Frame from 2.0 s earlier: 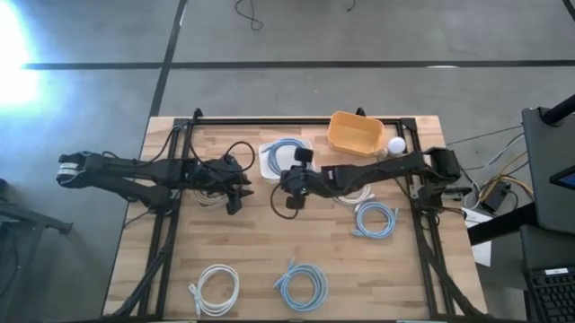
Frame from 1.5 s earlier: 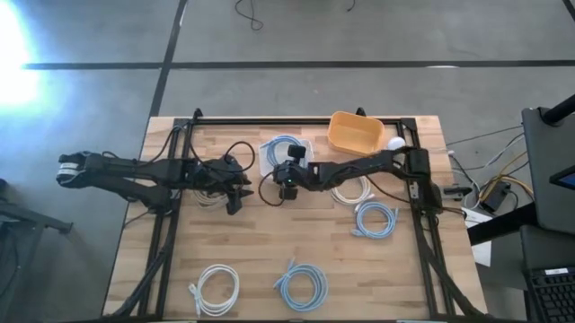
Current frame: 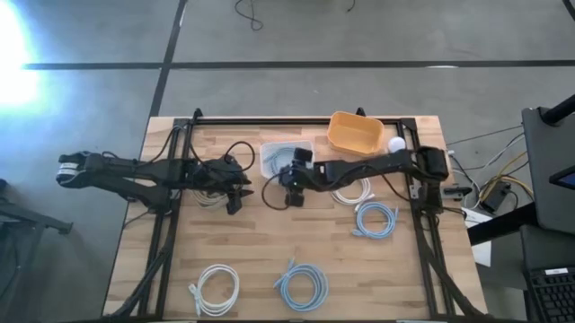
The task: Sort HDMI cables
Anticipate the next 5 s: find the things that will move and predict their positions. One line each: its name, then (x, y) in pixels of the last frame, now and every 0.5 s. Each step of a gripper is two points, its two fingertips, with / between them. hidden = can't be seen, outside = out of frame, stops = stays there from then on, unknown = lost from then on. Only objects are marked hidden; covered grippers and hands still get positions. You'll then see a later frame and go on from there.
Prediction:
coiled blue cable: (303, 287) (303, 287) (303, 287) (304, 287) (307, 286) (307, 260) (293, 203) (287, 159) stops
robot's right gripper: (285, 180)/(287, 171) (295, 234)/(294, 224) (302, 263)/(300, 253) (305, 273)/(303, 264) (303, 269)/(303, 268) (303, 239)/(303, 239) (295, 183)/(295, 183) (290, 142)/(290, 142) (295, 141)/(295, 141) (293, 143)/(295, 138) (297, 154)/(299, 146)

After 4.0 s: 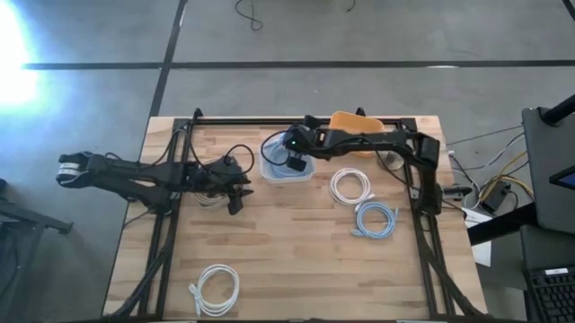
coiled blue cable: (376, 220) (376, 220) (376, 220) (376, 220) (376, 220) (377, 219) (378, 219) (376, 220) (376, 220) (368, 215) (348, 199)
robot's right gripper: (295, 141)/(295, 141) (293, 143)/(295, 138) (297, 154)/(299, 146) (325, 176)/(328, 170) (344, 201)/(349, 196) (363, 226)/(369, 223) (358, 229)/(362, 227) (355, 223)/(359, 221) (354, 226)/(360, 224) (354, 223)/(357, 222) (330, 224)/(330, 223)

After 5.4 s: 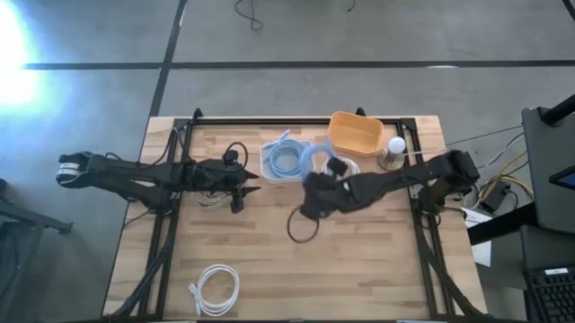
coiled blue cable: (319, 162) (302, 140) (295, 150) (292, 155) stops
robot's right gripper: (310, 181)/(310, 180) (290, 155)/(291, 153) (283, 162)/(285, 161) (276, 168)/(280, 164) (270, 168)/(275, 160) (291, 176)/(296, 168) (325, 185)/(332, 178) (327, 194)/(333, 189) (324, 189)/(330, 182) (332, 183)/(338, 177) (334, 184)/(337, 182)

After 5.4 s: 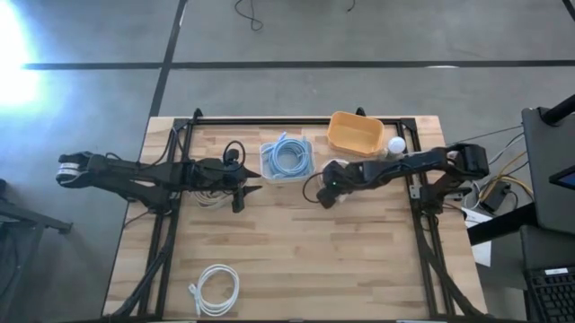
coiled white cable: (340, 179) (352, 150) (361, 126) stops
robot's left gripper: (261, 175)/(262, 185) (261, 175)/(262, 185) (261, 175)/(262, 185) (261, 175)/(262, 185) (261, 175)/(263, 185) (261, 175)/(263, 185) (261, 175)/(262, 185) (262, 188)/(262, 197) (259, 220)/(256, 229) (248, 252)/(244, 261) (231, 270)/(228, 279)
robot's right gripper: (327, 188)/(328, 187) (334, 154)/(334, 153) (346, 133)/(347, 133) (342, 130)/(344, 130) (341, 133)/(345, 131) (337, 131)/(343, 128) (324, 135)/(331, 131) (306, 152)/(313, 145) (298, 173)/(304, 165) stops

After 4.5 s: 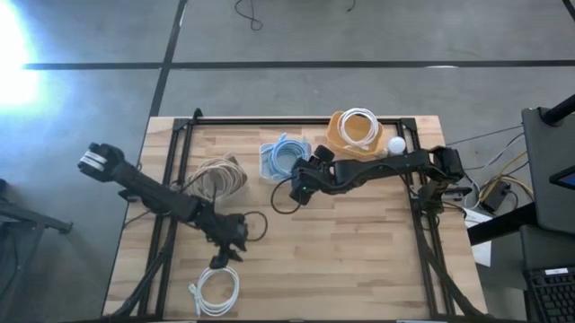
coiled white cable: (217, 290) (218, 289) (228, 277) (255, 231) (274, 203) (280, 195) (286, 189) (305, 188) (333, 167) (346, 148) (356, 132)
robot's left gripper: (248, 252)/(244, 261) (231, 270)/(228, 279) (234, 268)/(234, 269) (259, 210)/(259, 210) (273, 186)/(273, 187) (281, 183)/(281, 184) (282, 174)/(282, 175) (281, 172)/(283, 179) stops
robot's right gripper: (298, 173)/(303, 165) (298, 173)/(303, 165) (296, 179)/(301, 171) (278, 196)/(283, 186) (282, 191)/(286, 182) (290, 182)/(294, 174) (294, 176)/(295, 176) (308, 175)/(308, 175) (343, 156)/(343, 155) (369, 123)/(369, 123) (359, 116)/(359, 115)

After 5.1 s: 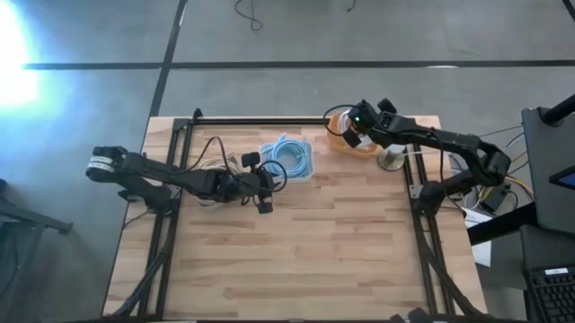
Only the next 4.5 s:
robot's left gripper: (279, 174)/(281, 180) (279, 174)/(281, 180) (279, 174)/(281, 180) (279, 174)/(281, 180) (279, 174)/(281, 180) (279, 174)/(281, 180) (271, 170)/(273, 177) (249, 161)/(252, 167) (239, 168)/(241, 174) (226, 166)/(227, 172)
robot's right gripper: (361, 118)/(362, 118) (365, 126)/(366, 125) (366, 119)/(371, 116) (362, 120)/(371, 114) (353, 128)/(362, 121) (340, 141)/(348, 134) (323, 166)/(329, 156) (328, 187)/(329, 173) (342, 198)/(340, 185) (362, 196)/(359, 182)

